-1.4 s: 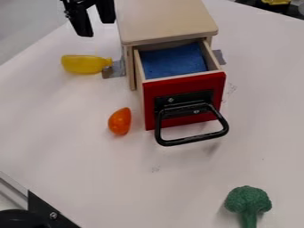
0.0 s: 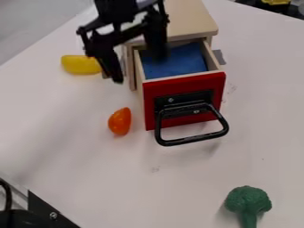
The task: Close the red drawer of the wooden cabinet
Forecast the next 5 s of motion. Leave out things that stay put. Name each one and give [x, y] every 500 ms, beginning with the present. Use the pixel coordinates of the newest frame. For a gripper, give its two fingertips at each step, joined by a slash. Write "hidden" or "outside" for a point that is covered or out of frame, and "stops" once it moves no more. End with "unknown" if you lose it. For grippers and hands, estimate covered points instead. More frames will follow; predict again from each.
red drawer with black handle: [181, 92] [178, 87] [176, 81] [173, 76] [171, 70] [170, 68] stops
black robot gripper: [119, 82]/[160, 60] [129, 91]/[165, 72] [139, 100]/[170, 84] [146, 105]/[174, 91] [145, 93]/[173, 79] [143, 92]/[171, 79] [131, 116]/[163, 98] [131, 106]/[167, 88] [129, 83]/[166, 64] stops

